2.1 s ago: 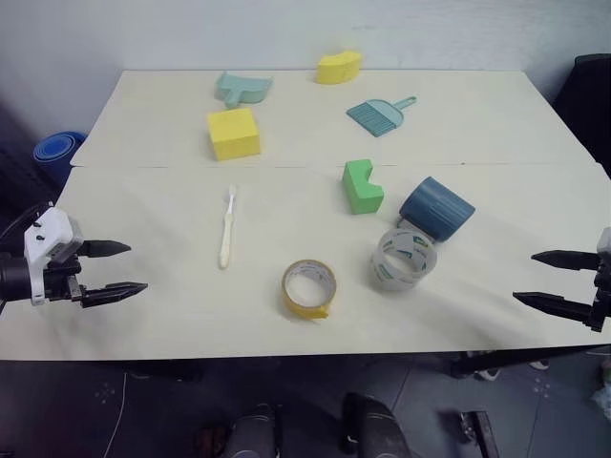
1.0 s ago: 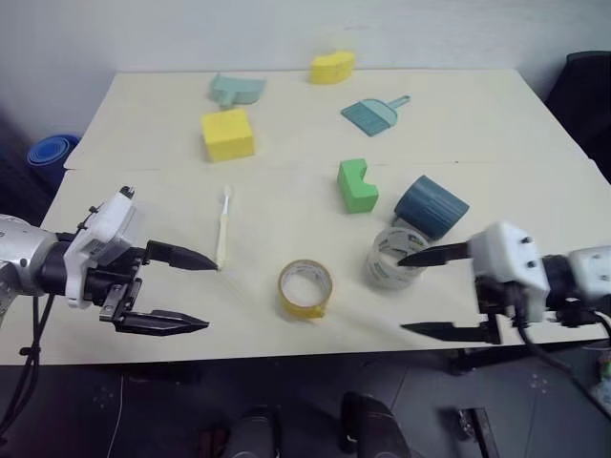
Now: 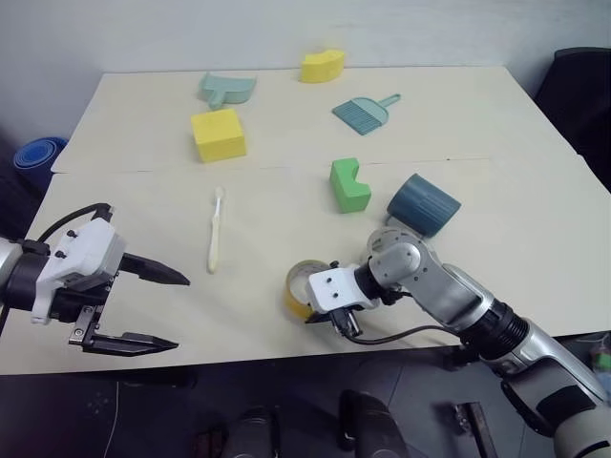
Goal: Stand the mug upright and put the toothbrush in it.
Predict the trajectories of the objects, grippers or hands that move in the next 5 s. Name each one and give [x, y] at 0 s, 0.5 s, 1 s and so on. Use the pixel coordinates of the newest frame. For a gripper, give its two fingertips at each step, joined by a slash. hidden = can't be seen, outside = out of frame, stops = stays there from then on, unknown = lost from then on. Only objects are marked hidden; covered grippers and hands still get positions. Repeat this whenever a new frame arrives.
yellow tape roll: [311, 288] [345, 208] [439, 204] [558, 278] [558, 291] [555, 291] hidden [549, 283] [544, 278] [539, 274] [528, 267]
clear tape roll: [394, 255] [397, 256] [400, 258] [401, 258] [408, 260] [407, 259] [437, 236] [550, 176] [521, 207] [516, 204] [504, 197]
green notched block: [350, 185] [353, 186] [357, 186] [360, 186] [367, 187] [366, 187] [363, 186] [359, 186] [352, 184] [347, 184] [334, 183]
blue mug: [423, 206] [428, 207] [432, 208] [433, 208] [441, 211] [441, 210] [438, 209] [433, 209] [426, 206] [419, 205] [401, 204]
white toothbrush: [215, 231] [219, 230] [222, 229] [224, 228] [231, 226] [230, 226] [228, 227] [224, 229] [217, 230] [212, 232] [199, 236]
left gripper: [191, 283]/[180, 345] [237, 249]/[221, 310] [270, 236]/[252, 297] [280, 236]/[262, 298] [275, 236]/[259, 296] [276, 233]/[261, 294] [278, 227]/[264, 288] [287, 220]/[274, 282] [271, 202]/[263, 264] [234, 186]/[236, 242] [223, 183]/[228, 237]
right gripper: [309, 294]/[305, 322] [340, 225]/[330, 243] [435, 208]/[418, 227] [559, 259]/[535, 280] [454, 233]/[441, 268] [396, 254]/[394, 286] [427, 247]/[418, 264] [537, 181]/[523, 195] [475, 174]/[454, 190] [395, 141]/[363, 165] [343, 153]/[322, 181]

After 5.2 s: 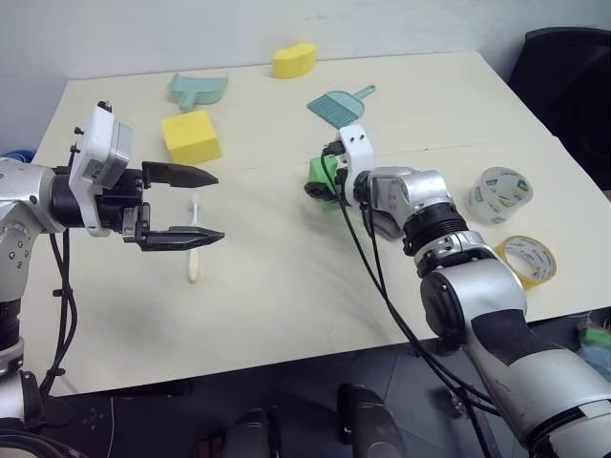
yellow tape roll: [523, 263] [526, 264] [533, 269] [548, 279] [548, 279] hidden hidden [548, 279] [538, 274] [538, 277] [535, 273]
clear tape roll: [499, 195] [502, 196] [512, 200] [528, 208] [530, 208] [537, 214] [533, 210] [530, 209] [518, 204] [518, 206] [514, 204]
green notched block: [328, 183] [327, 153] [480, 168] [576, 228] [575, 235] [584, 238] [578, 234] [575, 233] [563, 227] [564, 229] [559, 226]
blue mug: [394, 203] [399, 204] [412, 204] [429, 206] [431, 207] [437, 208] [440, 199] [438, 198] [400, 194] [327, 193] [323, 212]
white toothbrush: [194, 238] [196, 238] [205, 235] [219, 230] [221, 229] [227, 226] [222, 227] [221, 228] [211, 231] stops
left gripper: [219, 181]/[225, 235] [231, 177]/[235, 232] [277, 190]/[272, 250] [302, 198]/[293, 259] [279, 196]/[274, 255] [271, 198]/[269, 258] [267, 198]/[267, 258] [275, 197]/[273, 259] [263, 187]/[266, 246] [210, 177]/[226, 229] [221, 179]/[232, 239]
right gripper: [322, 158]/[305, 188] [321, 137]/[303, 165] [472, 150]/[453, 175] [556, 205]/[535, 223] [481, 178]/[453, 219] [408, 226]/[391, 252] [406, 221]/[393, 239] [411, 218]/[404, 228] [378, 204]/[370, 212] [305, 201]/[297, 205] [314, 238]/[287, 243]

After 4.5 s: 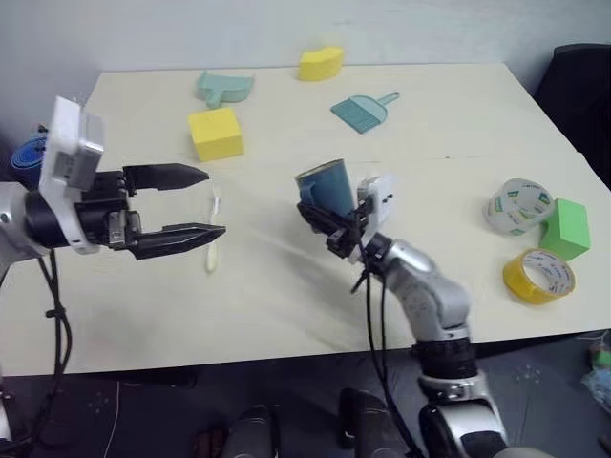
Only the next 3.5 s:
yellow tape roll: [538, 277] [535, 273] [543, 279] [551, 286] [559, 294] stops
clear tape roll: [518, 206] [514, 204] [526, 209] hidden hidden hidden [548, 222] [548, 222]
green notched block: [564, 229] [559, 226] [571, 232] hidden hidden hidden [596, 248] hidden
blue mug: [327, 193] [323, 212] [334, 210] [342, 211] [349, 212] stops
white toothbrush: [213, 231] [209, 232] [217, 229] [225, 227] [233, 225] [241, 227] [293, 84] [391, 122]
left gripper: [210, 177]/[226, 229] [221, 179]/[232, 239] [223, 194]/[247, 233] [239, 199]/[252, 223] [254, 204]/[256, 213] [254, 218]/[257, 221] [299, 66]/[301, 71] [403, 107]/[406, 111]
right gripper: [305, 201]/[297, 205] [314, 238]/[287, 243] [349, 246]/[322, 270] [386, 206]/[358, 247] [423, 165]/[393, 223] [420, 178]/[391, 231] [473, 210]/[435, 240] [498, 215]/[454, 241]

